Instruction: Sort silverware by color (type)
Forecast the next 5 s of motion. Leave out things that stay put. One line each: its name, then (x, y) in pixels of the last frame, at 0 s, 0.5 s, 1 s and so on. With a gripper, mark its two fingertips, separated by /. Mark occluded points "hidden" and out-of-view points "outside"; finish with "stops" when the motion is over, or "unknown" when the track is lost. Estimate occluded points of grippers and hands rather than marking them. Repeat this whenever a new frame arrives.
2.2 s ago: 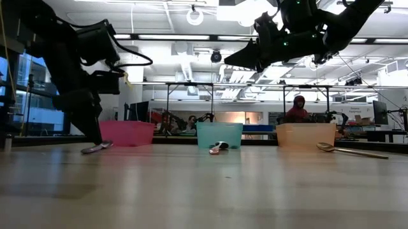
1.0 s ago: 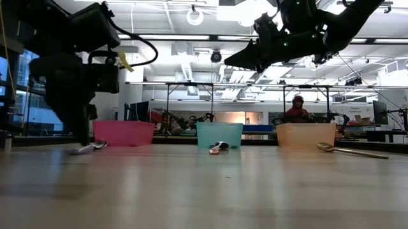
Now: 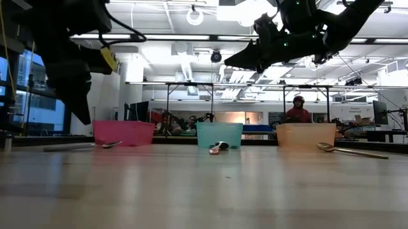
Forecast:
silver spoon: (84, 146) (83, 146) (83, 146) (91, 139) (111, 121) (132, 103) hidden hidden hidden hidden hidden
robot's left gripper: (89, 123)/(89, 123) (96, 131)/(99, 133) (93, 145)/(95, 147) (95, 147)/(95, 147) (110, 115)/(110, 115) (138, 96)/(138, 95) (137, 117)/(137, 117) (138, 124)/(138, 124) (132, 123)/(134, 123) (149, 102)/(149, 102) (140, 90)/(140, 90)
robot's right gripper: (224, 63)/(224, 63) (224, 63)/(224, 63) (224, 63)/(224, 63) (224, 63)/(224, 63) (224, 63)/(224, 63) (225, 63)/(225, 63) (225, 63)/(225, 63) (225, 66)/(225, 66) (225, 66)/(225, 66) (227, 72)/(227, 72) (235, 89)/(235, 89)

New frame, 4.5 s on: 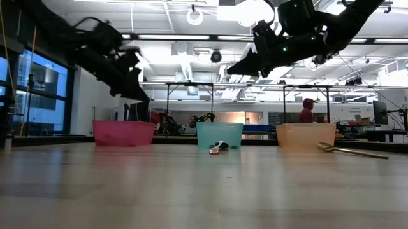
gold spoon: (349, 151) (349, 151) (349, 151) (349, 151) (351, 152) (330, 141) (302, 107) (299, 103) (306, 126) (305, 142) hidden
robot's left gripper: (149, 102)/(149, 102) (140, 90)/(140, 90) (136, 88)/(136, 88) (137, 89)/(137, 89) (137, 89)/(137, 89) (138, 88)/(138, 88) (133, 81)/(133, 81) (124, 69)/(124, 68) (118, 67)/(118, 67) (115, 63)/(115, 63) (110, 59)/(110, 59)
robot's right gripper: (227, 72)/(227, 72) (235, 89)/(235, 89) (283, 121)/(286, 120) (322, 141)/(332, 139) (332, 157)/(338, 155) (320, 148)/(320, 148) (283, 107)/(283, 107) (289, 99)/(289, 99) (296, 126)/(296, 126) (292, 139)/(293, 139) (286, 123)/(292, 122)

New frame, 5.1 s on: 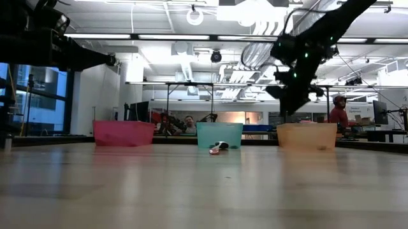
copper spoon: (218, 148) (218, 148) (218, 148) (222, 148) (228, 148) (221, 120) (218, 110) (221, 122) (221, 133) (222, 143) hidden
robot's right gripper: (282, 117)/(288, 116) (244, 101)/(251, 103) (223, 125)/(235, 128) (212, 147)/(224, 148) (220, 150)/(220, 150) (212, 122)/(212, 122) (214, 109)/(214, 109) (214, 125)/(214, 125) (216, 134)/(216, 134) (216, 135)/(216, 135) (209, 120)/(214, 121)

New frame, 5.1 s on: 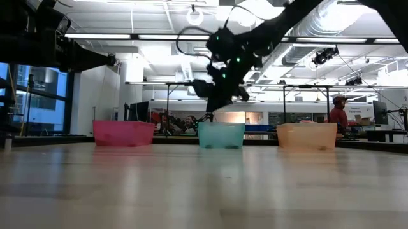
robot's right gripper: (208, 112)/(210, 113) (184, 97)/(184, 97) (175, 103)/(175, 103) (239, 75)/(239, 75) (283, 65)/(283, 65) (294, 57)/(294, 57) (304, 56)/(304, 56) (309, 71)/(309, 71) stops

